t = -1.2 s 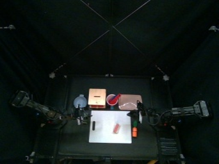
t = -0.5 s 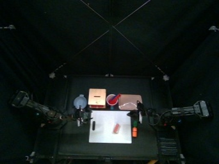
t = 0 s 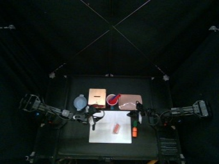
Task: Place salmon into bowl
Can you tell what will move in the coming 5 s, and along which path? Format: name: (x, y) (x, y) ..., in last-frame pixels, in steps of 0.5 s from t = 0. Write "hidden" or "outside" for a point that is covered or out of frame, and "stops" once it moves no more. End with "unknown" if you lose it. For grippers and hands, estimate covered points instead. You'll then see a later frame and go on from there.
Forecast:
pink salmon piece: (117, 128) (117, 128) (117, 128) (117, 128) (117, 128) (117, 128) (106, 122) (93, 115) (82, 106) (79, 102) (80, 103)
robot's left gripper: (102, 115) (110, 119) (115, 125) (117, 127) (118, 128) (118, 128) (112, 125) (94, 116) (80, 103) (80, 101) (81, 101)

